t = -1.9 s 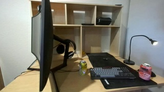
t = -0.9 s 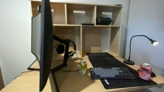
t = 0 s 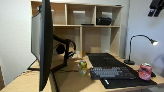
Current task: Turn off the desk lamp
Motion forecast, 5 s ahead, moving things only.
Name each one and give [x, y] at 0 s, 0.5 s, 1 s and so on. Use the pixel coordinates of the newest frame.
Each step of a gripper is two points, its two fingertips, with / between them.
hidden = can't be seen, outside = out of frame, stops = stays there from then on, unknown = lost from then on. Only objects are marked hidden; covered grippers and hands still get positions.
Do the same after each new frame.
gripper: [155, 16]/[150, 16] [147, 14]/[142, 14] [142, 15]/[142, 15] [141, 15]/[143, 15] [141, 15]/[148, 16] [141, 15]/[149, 16] [141, 15]/[149, 16] [132, 2]/[140, 1] [130, 8]/[138, 7] [123, 20]/[129, 18] [123, 25]/[129, 23]

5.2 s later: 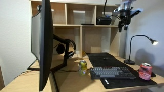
gripper: [120, 32]/[126, 30] [116, 36]/[119, 34] [113, 42]/[115, 42] [111, 43]/[113, 43] [109, 49]/[110, 49] [109, 49]/[109, 50] [108, 53]/[108, 54] [108, 53]/[107, 54] [108, 55]/[107, 57] [108, 56]/[108, 58] [107, 58]/[109, 60]

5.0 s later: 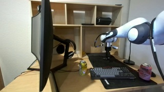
gripper: [107, 58]/[109, 60] [106, 58]/[107, 60] [105, 57]/[105, 60] [104, 58]/[105, 61] [106, 60]/[107, 61] [107, 60]/[107, 61] [106, 60]/[106, 61] [105, 60]/[106, 62] [106, 61]/[106, 62] stops

